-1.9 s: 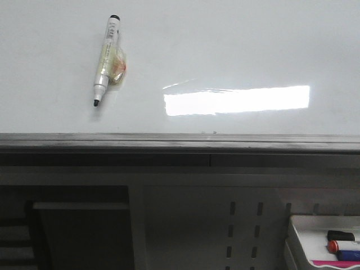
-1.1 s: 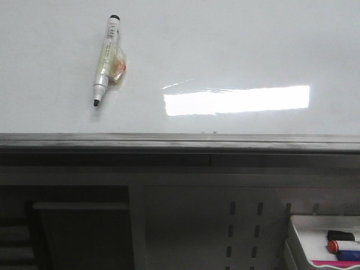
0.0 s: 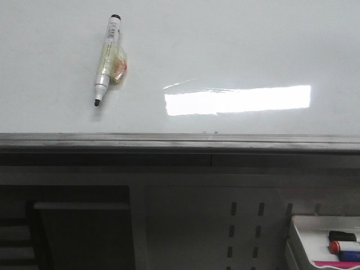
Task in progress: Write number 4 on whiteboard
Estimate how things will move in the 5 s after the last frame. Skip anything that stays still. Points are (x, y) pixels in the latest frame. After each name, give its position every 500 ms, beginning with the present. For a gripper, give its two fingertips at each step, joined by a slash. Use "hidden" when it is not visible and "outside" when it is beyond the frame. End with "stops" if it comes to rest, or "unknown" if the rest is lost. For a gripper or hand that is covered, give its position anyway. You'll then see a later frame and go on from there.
white marker with taped magnet: (109, 60) (109, 60) (109, 60) (109, 60) (109, 60) (109, 60) (109, 60) (117, 51) (140, 29) (160, 10) (165, 9)
robot's left gripper: outside outside outside outside (52, 47)/(74, 51) (87, 80)/(116, 83) (92, 86)/(120, 89) (105, 92)/(112, 93) (133, 29)/(139, 35) (131, 39)/(135, 50) (133, 47)/(136, 58)

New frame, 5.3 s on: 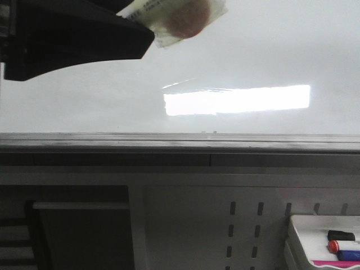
white marker with taped magnet: (168, 8) (173, 1) (175, 1) (169, 9) (161, 37) (170, 19) (180, 1) (162, 1) (158, 54) (194, 23) (192, 60)
robot's left gripper: (140, 32)/(144, 44) (143, 16)/(146, 29) (143, 14)/(147, 27) (142, 20)/(145, 33) (125, 87)/(127, 101) (113, 87)/(121, 119) (62, 18)/(88, 53) (17, 4)/(46, 25) outside/(45, 19) outside/(44, 12) outside/(44, 10)
robot's right gripper: outside outside outside outside (219, 5)/(227, 6) (213, 36)/(221, 34) outside outside (191, 26)/(198, 25) (241, 7)/(248, 7) (220, 11)/(227, 10)

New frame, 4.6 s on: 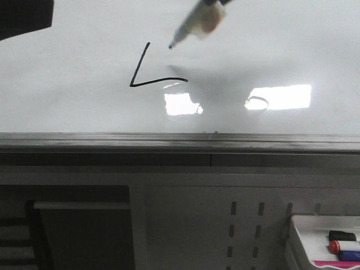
white marker with taped magnet: (202, 13) (188, 73) (166, 66) (144, 60) (126, 54) (120, 51) (91, 47) (82, 67) stops
robot's left gripper: outside/(44, 12) outside/(44, 10) (66, 22)/(89, 59) (106, 63)/(124, 93) (115, 79)/(120, 88) (103, 70)/(108, 76) (84, 70)/(91, 69) (82, 97)/(89, 95) (78, 103)/(95, 97) (49, 36)/(67, 28) outside
robot's right gripper: outside (217, 42)/(224, 41) (190, 11)/(197, 11) (161, 12)/(170, 12) (160, 8)/(168, 9) outside outside outside outside outside outside

